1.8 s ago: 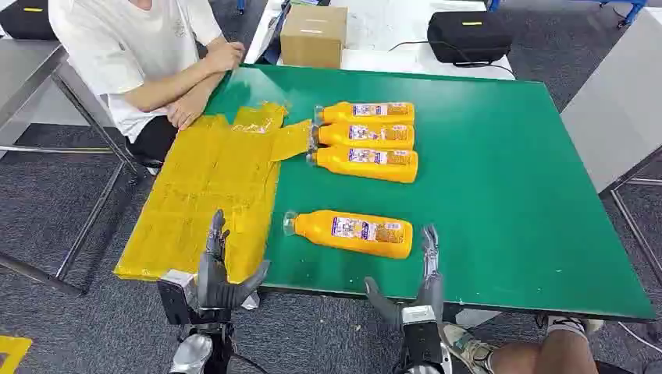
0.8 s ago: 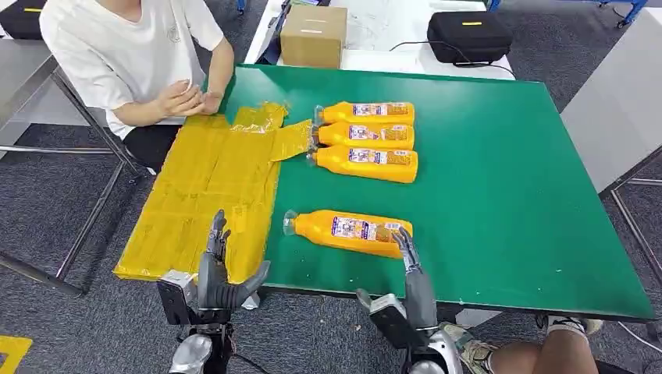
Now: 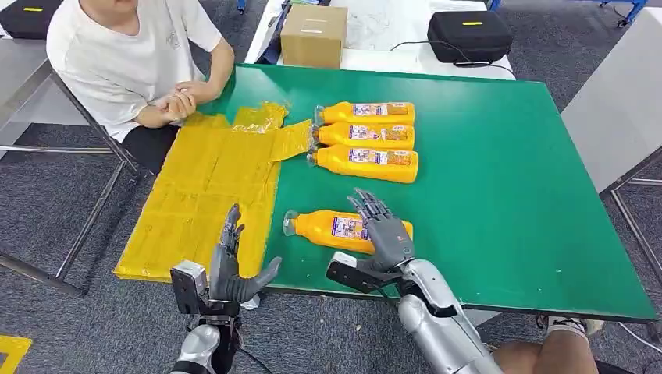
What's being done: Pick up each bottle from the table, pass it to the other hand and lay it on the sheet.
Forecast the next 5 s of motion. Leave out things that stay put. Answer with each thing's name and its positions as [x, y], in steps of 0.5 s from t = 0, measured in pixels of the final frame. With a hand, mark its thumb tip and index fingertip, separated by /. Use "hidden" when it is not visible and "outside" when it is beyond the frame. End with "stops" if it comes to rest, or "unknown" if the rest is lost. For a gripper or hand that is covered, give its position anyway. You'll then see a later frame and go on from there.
orange bottle: [352, 233] [352, 233] [352, 232] [352, 231] [353, 230] [346, 225] [339, 220] [336, 237] [330, 246] [313, 252] [293, 259]
left robot hand: [279, 258]/[237, 205] [277, 259]/[234, 207] [274, 260]/[231, 208] [272, 261]/[228, 209] [269, 261]/[224, 211] [268, 261]/[223, 212] [266, 260]/[222, 213] [275, 267]/[237, 219] [319, 296]/[287, 234] [324, 299]/[296, 230] [317, 293]/[293, 220]
right robot hand: [343, 260]/[349, 197] [351, 260]/[349, 204] [355, 259]/[357, 203] [360, 257]/[364, 203] [365, 255]/[372, 202] [361, 254]/[369, 208] [358, 253]/[366, 213] [344, 281]/[362, 235] [333, 292]/[356, 245] [324, 298]/[339, 247] [315, 305]/[320, 247]
human hand on the left: [180, 91]/[191, 96] [118, 82]/[125, 71] [119, 80]/[127, 70] [121, 78]/[129, 69] [122, 76]/[130, 67] stops
human hand on the right: [177, 86]/[161, 104] [147, 75]/[129, 80] [147, 74]/[129, 78] [148, 73]/[129, 77] [148, 72]/[128, 75] stops

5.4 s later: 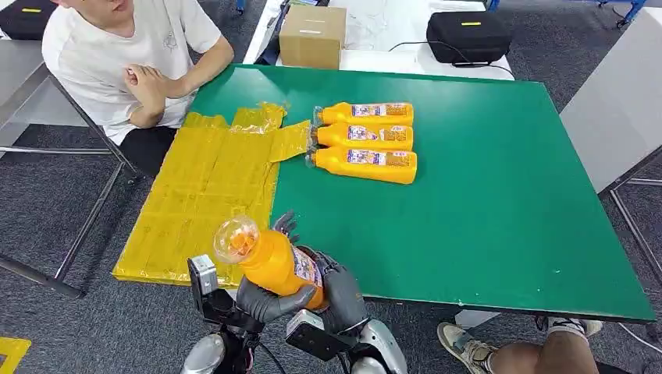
orange bottle: [277, 264] [271, 261] [258, 243] [238, 217] [229, 219] [227, 223] [232, 220] [237, 217] [239, 216] [228, 180] [214, 132]
orange bottle: [366, 163] [366, 163] [366, 163] [366, 163] [366, 163] [369, 174] [375, 202] [381, 230] [384, 241] stops
left robot hand: [312, 289]/[291, 213] [305, 284]/[285, 224] [288, 263]/[257, 220] [261, 236]/[219, 201] [242, 240]/[222, 198] [238, 242]/[236, 193] [259, 228]/[252, 176] [279, 214]/[269, 159] [272, 184]/[241, 121] [253, 182]/[203, 108] [242, 205]/[184, 121]
right robot hand: [308, 311]/[304, 248] [304, 313]/[294, 238] [301, 321]/[290, 242] [302, 331]/[293, 258] [302, 329]/[291, 259] [301, 326]/[290, 259] [304, 326]/[293, 258] [306, 326]/[297, 258] [310, 332]/[304, 262] [334, 318]/[340, 250] [368, 289]/[385, 226]
human hand on the left: [125, 74]/[132, 65] [125, 73]/[132, 64] [122, 67]/[129, 57] [129, 64]/[138, 60] [193, 78]/[204, 82] [276, 104]/[291, 103] [308, 141]/[329, 139] [341, 177]/[367, 175] [251, 197]/[271, 202] [180, 165]/[188, 181] [175, 115]/[175, 140]
human hand on the right: [150, 71]/[132, 72] [151, 71]/[133, 71] [151, 69]/[134, 69] [147, 83]/[138, 91] [157, 107]/[154, 123] [179, 104]/[170, 120] [182, 105]/[172, 121] [185, 105]/[174, 122] [171, 112]/[168, 128] [158, 114]/[157, 130] [153, 111]/[147, 127]

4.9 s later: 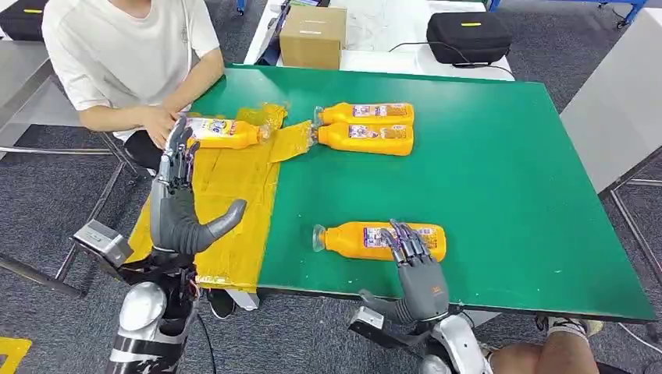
orange bottle: [384, 241] [384, 241] [382, 240] [380, 229] [378, 226] [374, 226] [371, 226] [375, 225] [382, 223] [374, 226] [333, 241]
left robot hand: [242, 202]/[183, 118] [242, 216]/[187, 132] [249, 219]/[198, 137] [253, 223]/[206, 141] [255, 228]/[214, 146] [257, 230]/[220, 150] [257, 229]/[222, 151] [256, 241]/[222, 165] [256, 263]/[223, 187] [264, 283]/[235, 205] [286, 299]/[263, 214]
right robot hand: [362, 293]/[382, 230] [390, 270]/[400, 208] [393, 260]/[403, 203] [403, 248]/[413, 192] [404, 243]/[409, 195] [400, 244]/[405, 201] [398, 245]/[403, 204] [397, 249]/[406, 209] [395, 257]/[413, 215] [382, 266]/[404, 221] [347, 282]/[362, 229]
human hand on the left: [178, 117]/[176, 142] [161, 107]/[174, 134] [140, 121]/[150, 131] [147, 126]/[156, 138] [153, 135]/[162, 147] [155, 140]/[163, 152] stops
human hand on the right: [154, 112]/[148, 127] [149, 107]/[142, 125] [143, 119]/[139, 133] [144, 121]/[140, 135] [148, 122]/[144, 139] [150, 125]/[148, 142] stops

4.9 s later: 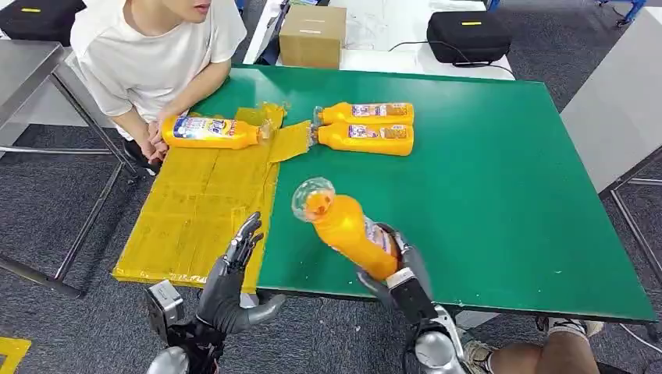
orange bottle: [352, 233] [261, 269] [253, 264] [256, 250] [252, 239] [239, 219] [220, 217] [222, 212] stops
orange bottle: [366, 137] [366, 137] [366, 137] [366, 137] [366, 137] [366, 137] [366, 137] [366, 137] [372, 180] [374, 221] [364, 247]
left robot hand: [282, 299]/[258, 214] [302, 303]/[282, 213] [293, 297]/[272, 210] [287, 285]/[271, 222] [282, 272]/[259, 221] [249, 249]/[213, 206] [220, 242]/[219, 199] [221, 236]/[221, 192] [227, 234]/[226, 184] [231, 230]/[227, 173] [230, 215]/[216, 156]
right robot hand: [360, 274]/[380, 225] [297, 314]/[291, 246] [289, 308]/[280, 243] [277, 307]/[282, 232] [301, 286]/[304, 223] [351, 272]/[361, 213] [355, 270]/[361, 210] [355, 267]/[359, 208] stops
human hand on the left: [156, 144]/[162, 156] [156, 144]/[162, 156] [156, 144]/[162, 156] [156, 144]/[162, 156] [156, 144]/[162, 156] [126, 127]/[132, 135] [117, 69]/[128, 66] [288, 108]/[303, 104] [316, 166]/[333, 167] [337, 211]/[355, 216] [304, 208]/[325, 209]
human hand on the right: [152, 127]/[152, 145] [152, 127]/[152, 145] [152, 127]/[152, 145] [152, 127]/[152, 145] [152, 127]/[152, 145] [139, 121]/[132, 138] [162, 117]/[163, 133] [174, 115]/[168, 131] [177, 114]/[169, 129] [178, 112]/[170, 128] [173, 112]/[166, 128]

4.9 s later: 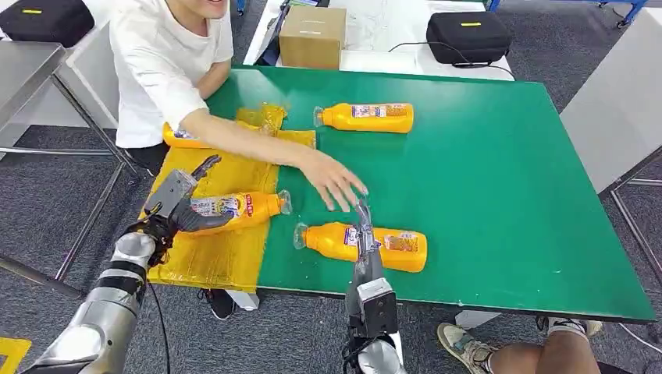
orange bottle: [225, 213] [225, 213] [209, 184] [204, 162] [208, 157] stops
orange bottle: [364, 246] [364, 249] [364, 248] [364, 248] [358, 229] [357, 230] [357, 229] [359, 219] [359, 217] [331, 206] [308, 209]
left robot hand: [231, 216]/[218, 157] [227, 211]/[208, 151] [212, 233]/[181, 171] [210, 250]/[172, 183] [219, 229]/[181, 161] [228, 222]/[193, 155] [229, 223]/[194, 156] [224, 227]/[188, 162] [223, 230]/[188, 165] [246, 258]/[220, 193] [266, 274]/[241, 207]
right robot hand: [353, 266]/[358, 205] [353, 264]/[358, 206] [371, 277]/[384, 219] [396, 276]/[411, 217] [396, 251]/[401, 192] [379, 254]/[376, 197] [374, 249]/[371, 197] [371, 241]/[373, 201] [372, 241]/[376, 201] [341, 243]/[354, 201] [318, 252]/[333, 205]
human hand on the left: [331, 208]/[350, 210] [197, 208]/[224, 207] [181, 186]/[205, 187] [176, 169]/[201, 173] [169, 163]/[184, 161] [143, 143]/[149, 154] [155, 136]/[159, 147] [155, 141]/[157, 155] stops
human hand on the right: [175, 112]/[167, 128] [164, 113]/[162, 129] [163, 114]/[163, 130] [162, 115]/[163, 130] [163, 115]/[163, 130] [163, 115]/[163, 131] [163, 116]/[162, 132] [162, 121]/[161, 137] stops

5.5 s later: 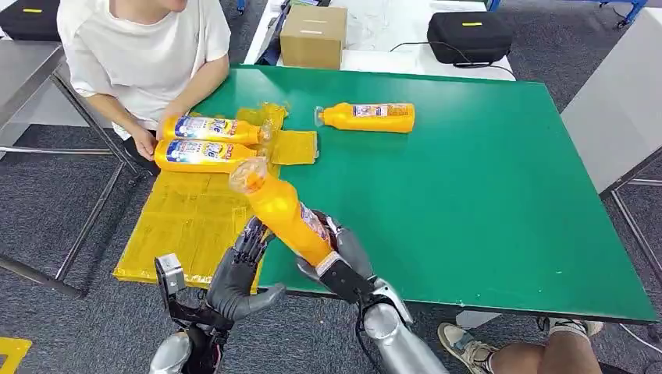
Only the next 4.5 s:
orange bottle: [288, 215] [264, 228] [240, 242] [238, 242] [248, 244] [237, 227] [228, 217] stops
orange bottle: [367, 117] [367, 117] [367, 117] [367, 117] [367, 117] [367, 117] [367, 139] [367, 193] [366, 238] [367, 245]
left robot hand: [282, 286]/[259, 216] [279, 279]/[259, 206] [276, 273]/[260, 196] [271, 271]/[257, 218] [278, 273]/[251, 223] [262, 255]/[224, 215] [247, 244]/[212, 208] [233, 242]/[222, 200] [223, 239]/[232, 193] [227, 239]/[240, 188]
right robot hand: [299, 261]/[312, 211] [282, 278]/[291, 220] [265, 295]/[270, 228] [254, 305]/[264, 225] [264, 306]/[270, 229] [275, 294]/[278, 228] [282, 286]/[281, 228] [282, 286]/[278, 230] [282, 285]/[275, 230] [280, 282]/[272, 226]
human hand on the left: [154, 139]/[155, 156] [154, 139]/[155, 156] [154, 139]/[155, 156] [153, 136]/[154, 153] [175, 68]/[188, 79] [281, 97]/[298, 95] [343, 134]/[361, 128] [336, 185]/[355, 185] [333, 223]/[352, 227] [340, 209]/[358, 215]
human hand on the right: [160, 121]/[159, 137] [160, 121]/[159, 137] [160, 121]/[159, 137] [160, 121]/[159, 137] [163, 116]/[162, 132] [165, 115]/[163, 132] [168, 115]/[164, 131] [173, 115]/[167, 131] stops

